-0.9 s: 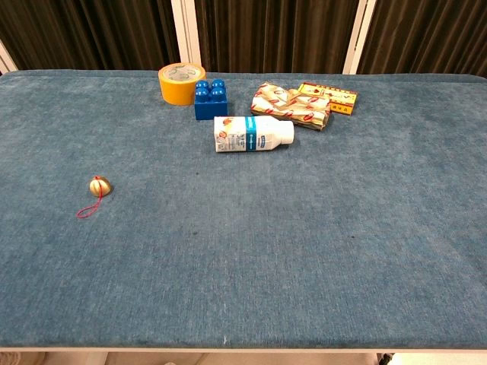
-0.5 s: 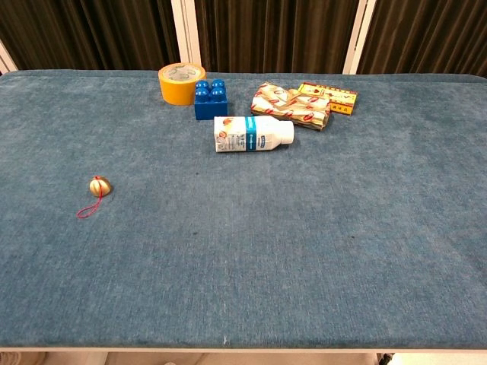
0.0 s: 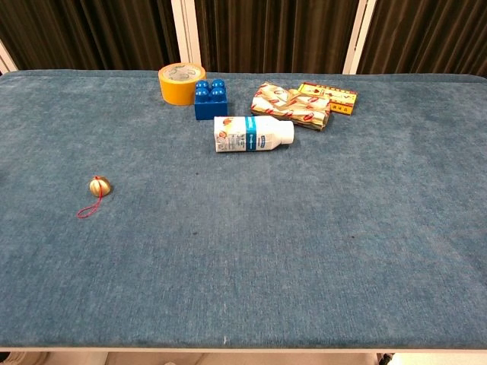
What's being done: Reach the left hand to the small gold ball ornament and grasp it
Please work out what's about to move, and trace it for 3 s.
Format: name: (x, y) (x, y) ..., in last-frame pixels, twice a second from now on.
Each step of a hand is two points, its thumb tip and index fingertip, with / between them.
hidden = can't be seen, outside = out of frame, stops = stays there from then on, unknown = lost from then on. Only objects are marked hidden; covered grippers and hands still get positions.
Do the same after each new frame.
small gold ball ornament with red string: (100, 187) (100, 187) (100, 187) (100, 187) (98, 190) (92, 170) (84, 138)
left robot hand: outside (18, 195)/(55, 125) (64, 201)/(91, 154) (92, 204)/(112, 176) (94, 203)/(108, 185) (91, 180)/(102, 166) (82, 148)/(95, 132)

